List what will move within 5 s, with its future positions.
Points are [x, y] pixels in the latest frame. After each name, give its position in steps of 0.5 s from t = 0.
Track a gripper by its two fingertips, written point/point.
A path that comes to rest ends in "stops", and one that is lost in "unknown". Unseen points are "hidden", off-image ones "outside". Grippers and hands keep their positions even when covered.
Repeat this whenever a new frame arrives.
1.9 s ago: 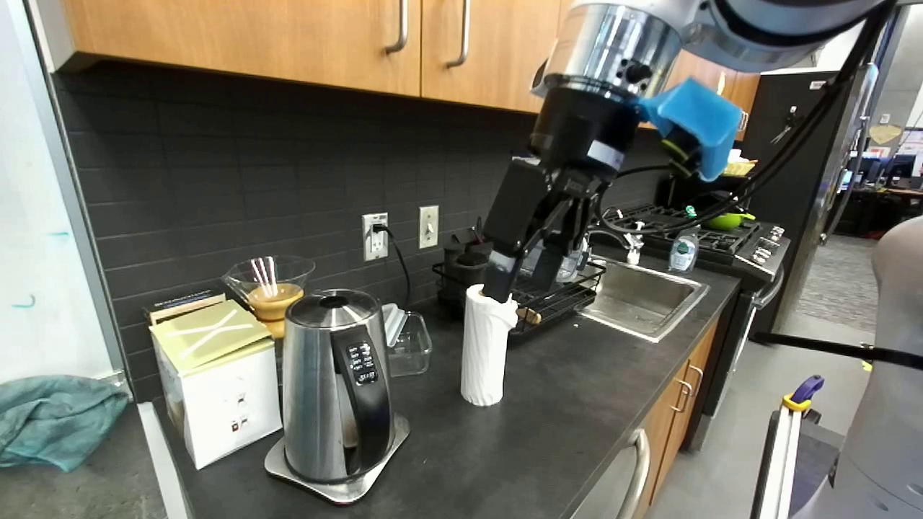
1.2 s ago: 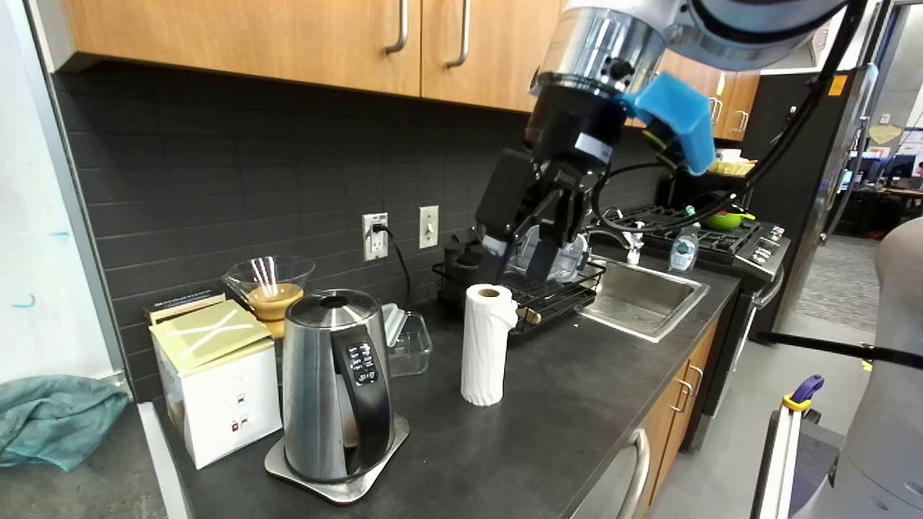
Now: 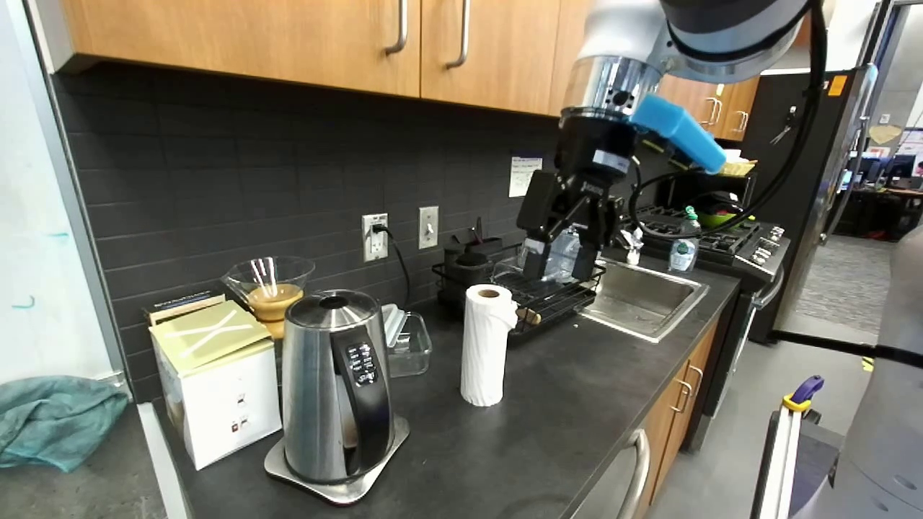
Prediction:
black robot gripper: [532, 278]/[581, 278] [539, 283]/[585, 284] [545, 288]/[590, 290] [520, 277]/[564, 281] [501, 276]/[540, 278] [499, 278]/[534, 281] [499, 275]/[532, 280] [508, 278]/[544, 276] [516, 281]/[557, 272] [509, 279]/[550, 272] [521, 319]/[558, 305]

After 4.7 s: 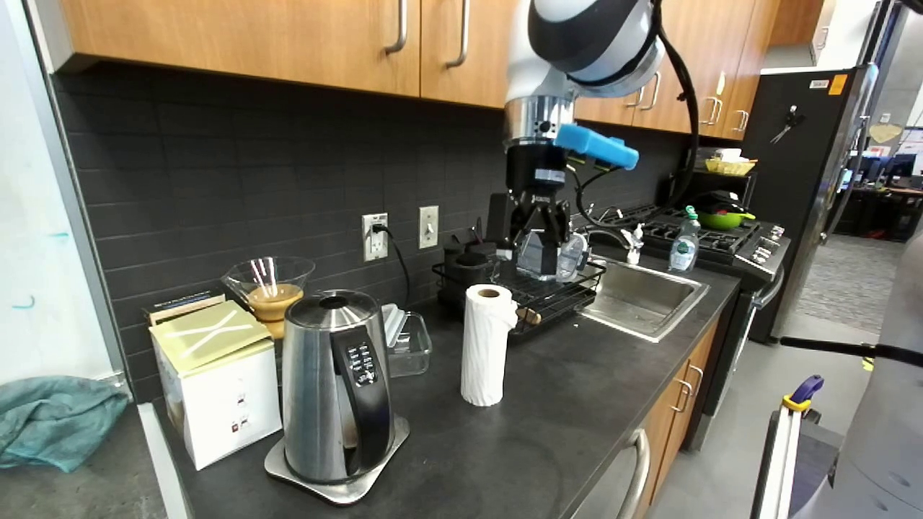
black robot gripper: [506, 278]/[548, 272] [525, 329]/[561, 313] [531, 336]/[567, 320] [521, 334]/[557, 320] [512, 333]/[547, 320] [500, 337]/[534, 324] [492, 330]/[524, 317] stops

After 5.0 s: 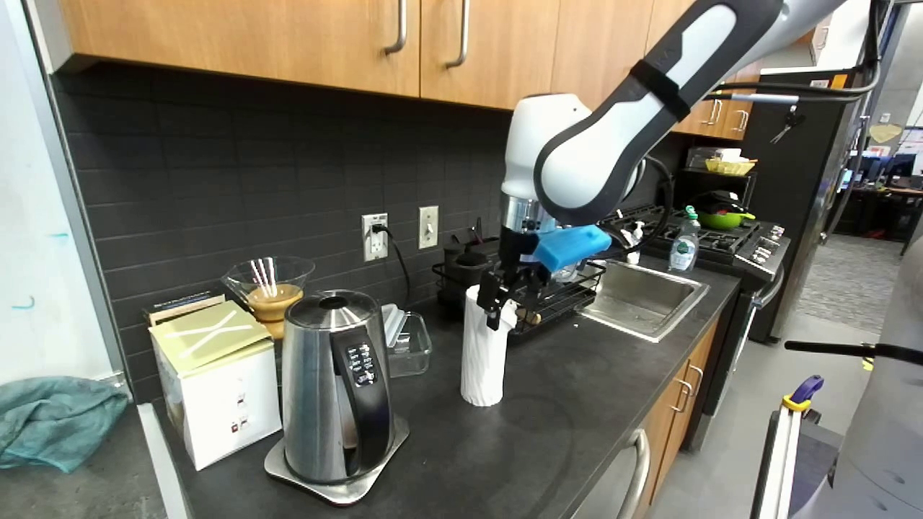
black robot gripper: [493, 329]/[525, 316] [494, 328]/[526, 315] [494, 328]/[526, 315] [495, 327]/[526, 314] [495, 327]/[526, 314] [495, 328]/[525, 315] [497, 328]/[523, 317] [502, 328]/[518, 321] [508, 327]/[513, 324] stops

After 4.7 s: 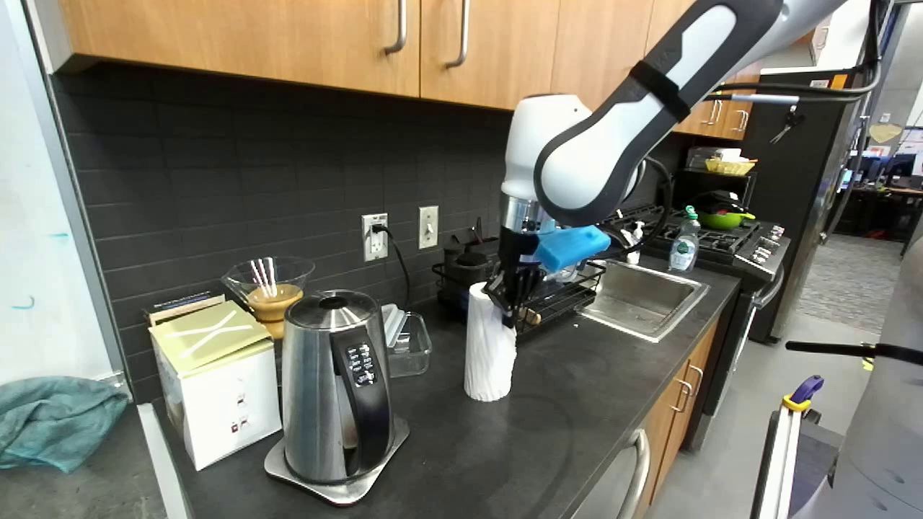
white paper towel roll: [490, 342] [489, 345] [489, 346] [490, 348] [490, 350] [489, 352] [488, 354] [485, 358] [482, 361] [480, 365] [480, 371]
black robot gripper: [508, 327]/[512, 324] [498, 334]/[502, 331] [492, 338]/[497, 335] [488, 337]/[492, 334] [484, 337]/[488, 334] [484, 341]/[488, 338] [484, 347]/[488, 344] [479, 356]/[483, 353] [472, 363]/[476, 360] [464, 368]/[468, 365] [453, 369]/[458, 367]

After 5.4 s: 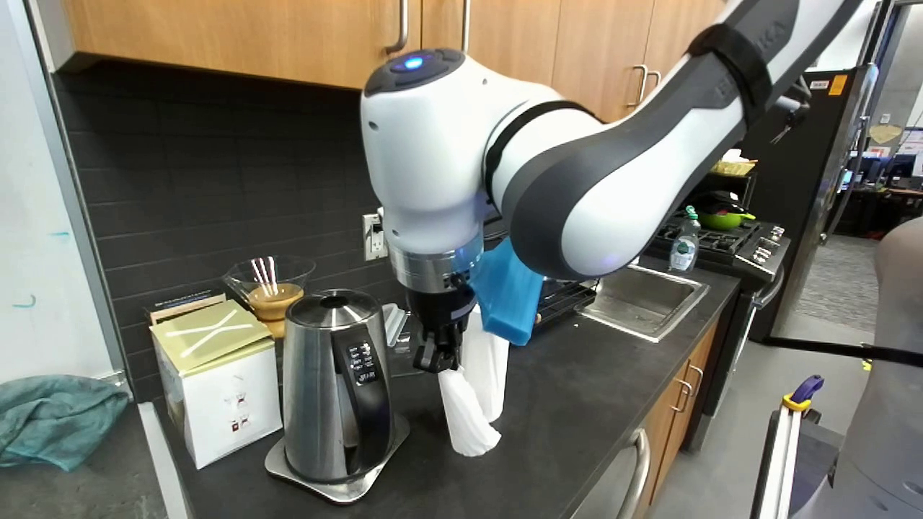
white paper towel roll: [480, 376] [480, 382] [480, 387] [480, 392] stops
black robot gripper: [444, 371]/[450, 368] [443, 381]/[449, 378] [442, 391]/[448, 388] [442, 398]/[448, 395] stops

